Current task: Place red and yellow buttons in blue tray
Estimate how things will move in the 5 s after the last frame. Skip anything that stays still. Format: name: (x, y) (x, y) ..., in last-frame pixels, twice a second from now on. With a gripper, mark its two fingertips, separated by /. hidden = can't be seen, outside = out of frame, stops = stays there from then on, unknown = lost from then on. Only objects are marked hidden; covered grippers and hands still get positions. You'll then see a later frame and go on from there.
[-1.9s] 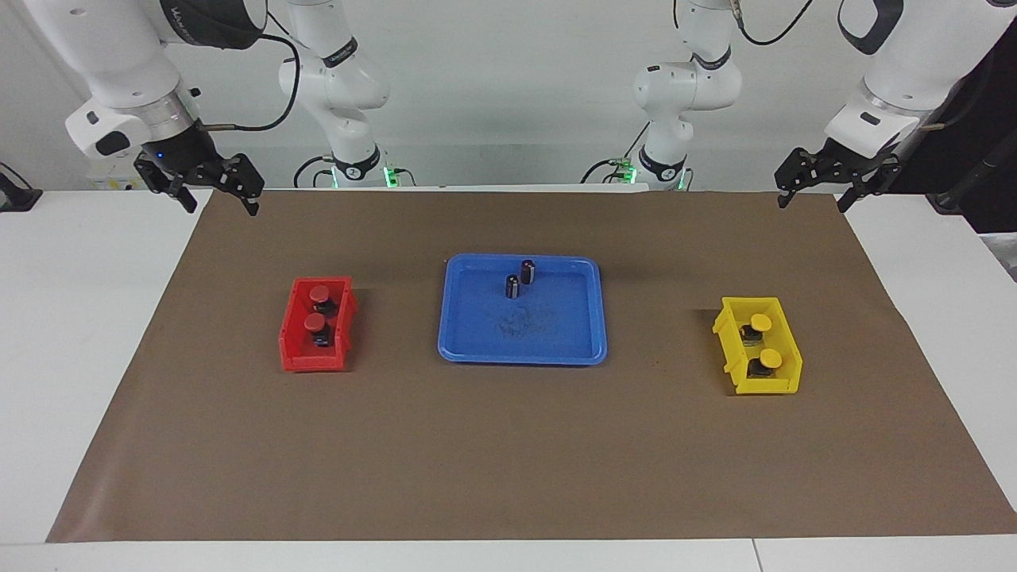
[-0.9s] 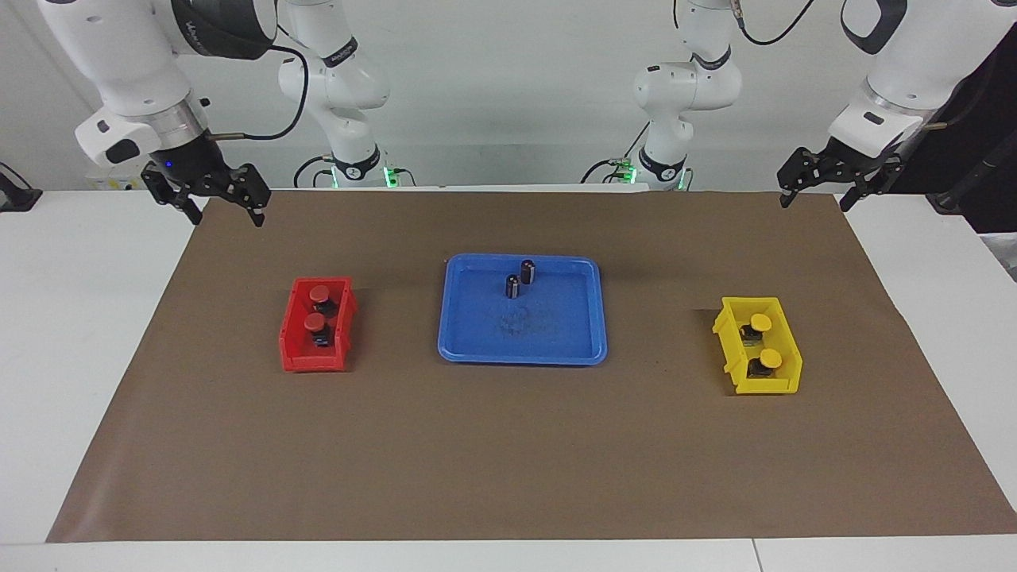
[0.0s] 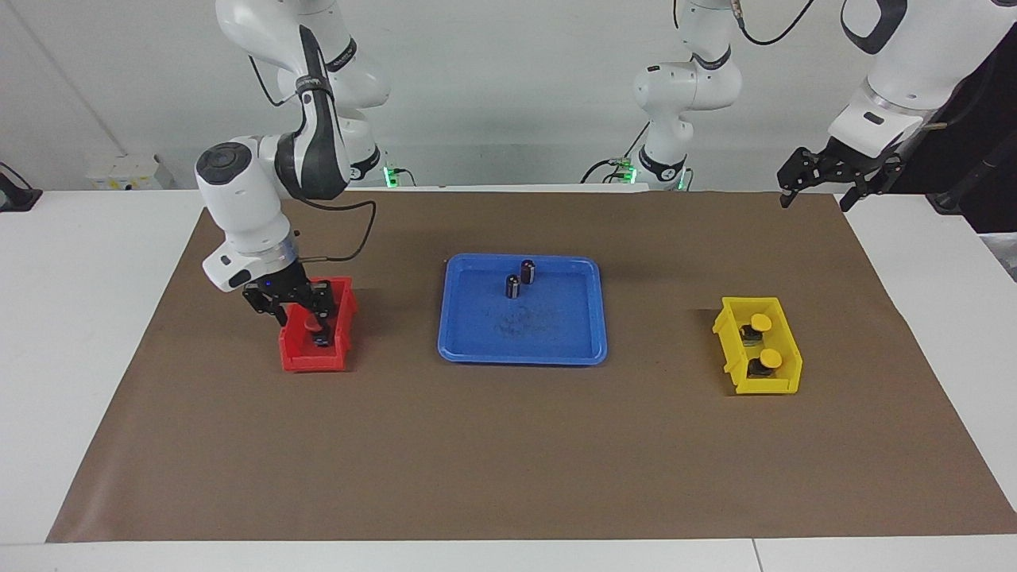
red button: (318, 329) (318, 329) (324, 322) (331, 315) (380, 308) (492, 310) (513, 326) stops
yellow button: (764, 364) (764, 364) (764, 364) (764, 364) (764, 364) (764, 364) (764, 364) (764, 364) (766, 341) (611, 315) (568, 322)
robot's left gripper: (788, 204)/(844, 206) (787, 202)/(842, 205) (786, 198)/(841, 201) (787, 197)/(842, 200) (777, 284)/(828, 286) (770, 345)/(804, 343) (764, 357)/(794, 354) (760, 365)/(789, 362) (771, 347)/(791, 344) (597, 318)/(616, 313) (559, 327)/(577, 323)
robot's right gripper: (285, 323)/(320, 323) (295, 324)/(325, 324) (303, 326)/(326, 326) (296, 318)/(317, 317) (370, 304)/(393, 304) (498, 305)/(518, 306) (502, 324)/(523, 325) (438, 319)/(486, 324) (284, 280)/(331, 277) (293, 289)/(327, 286) (302, 302)/(332, 300)

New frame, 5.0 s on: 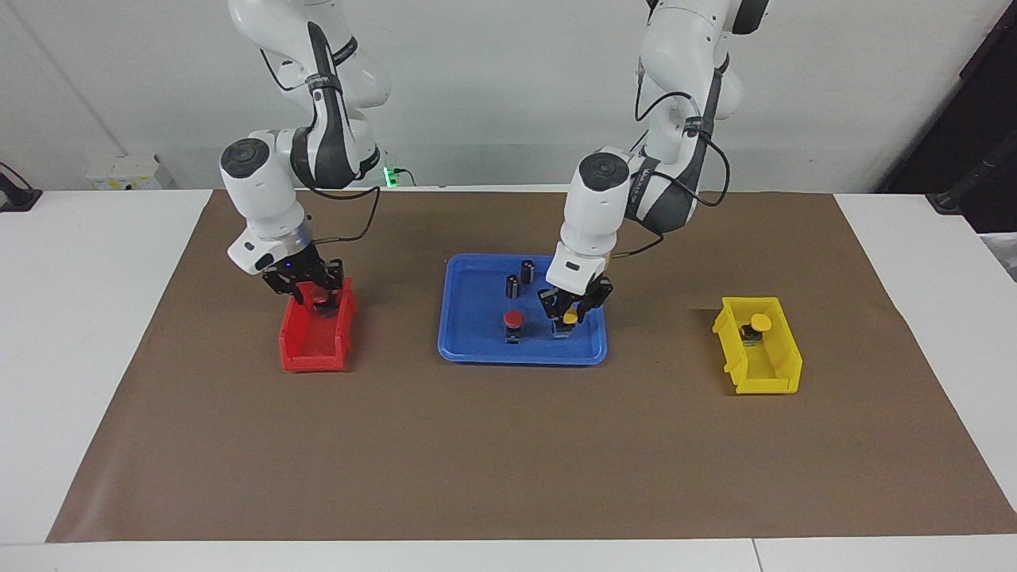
red button: (323, 300) (322, 300) (314, 292) (378, 301) (439, 316) (467, 320) stops
yellow button: (755, 329) (755, 329) (755, 329) (755, 329) (755, 329) (755, 329) (755, 329) (734, 302) (636, 296) (605, 312) (589, 322)
robot's left gripper: (559, 327)/(577, 323) (545, 323)/(566, 318) (561, 302)/(604, 292) (737, 307)/(779, 298) (764, 318)/(790, 315) (752, 324)/(777, 322) (751, 333)/(770, 331) (752, 303)/(772, 300) (609, 297)/(628, 293) (593, 317)/(611, 314) (588, 323)/(606, 320)
robot's right gripper: (302, 302)/(332, 300) (307, 300)/(333, 298) (299, 290)/(320, 289) (397, 296)/(419, 295) (455, 319)/(474, 319) (458, 316)/(480, 317) (378, 306)/(427, 315) (249, 241)/(306, 249) (212, 217)/(271, 222) (204, 216)/(261, 221) (196, 215)/(253, 221)

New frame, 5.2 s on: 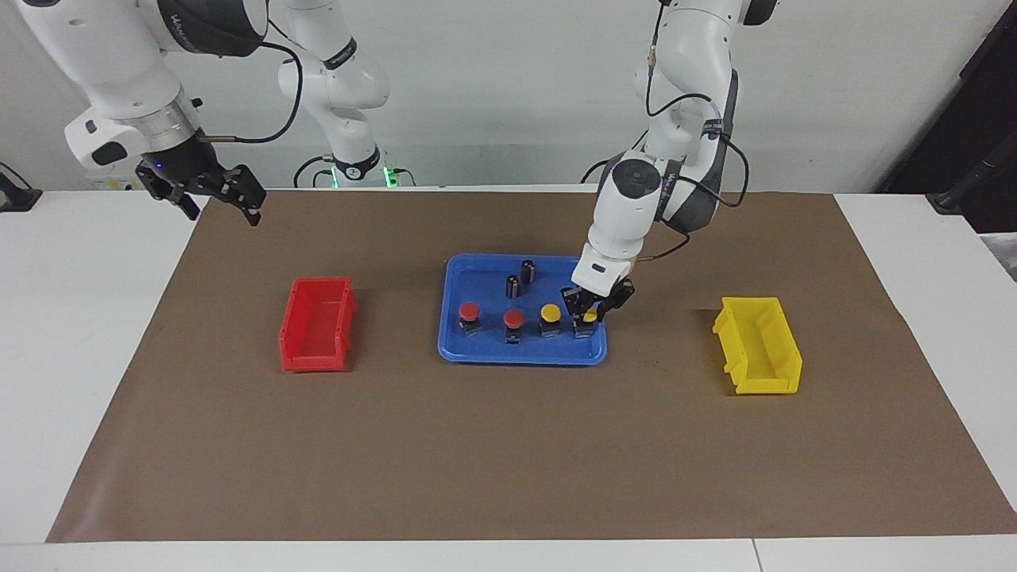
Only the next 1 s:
robot's left gripper: (579, 325)/(597, 322) (576, 326)/(597, 323) (585, 315)/(629, 309)

